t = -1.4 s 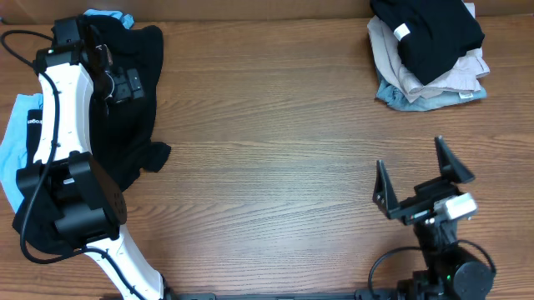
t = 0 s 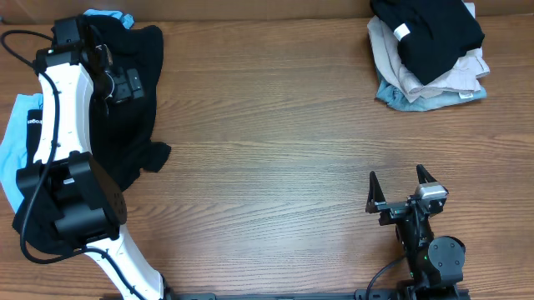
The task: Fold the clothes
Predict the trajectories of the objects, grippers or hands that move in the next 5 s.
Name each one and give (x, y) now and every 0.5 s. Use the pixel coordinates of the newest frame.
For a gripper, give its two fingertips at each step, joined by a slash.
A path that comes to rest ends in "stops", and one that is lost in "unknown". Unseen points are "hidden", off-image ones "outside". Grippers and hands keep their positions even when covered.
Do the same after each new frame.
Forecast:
robot's left gripper: (103, 107)/(141, 94) (103, 108)/(141, 94) (103, 108)/(141, 94) (130, 36)/(171, 30) (136, 99)/(181, 95) (116, 141)/(164, 134) (119, 154)/(165, 146) (123, 168)/(168, 161) (133, 181)/(175, 174) (127, 182)/(169, 173) (127, 182)/(169, 173)

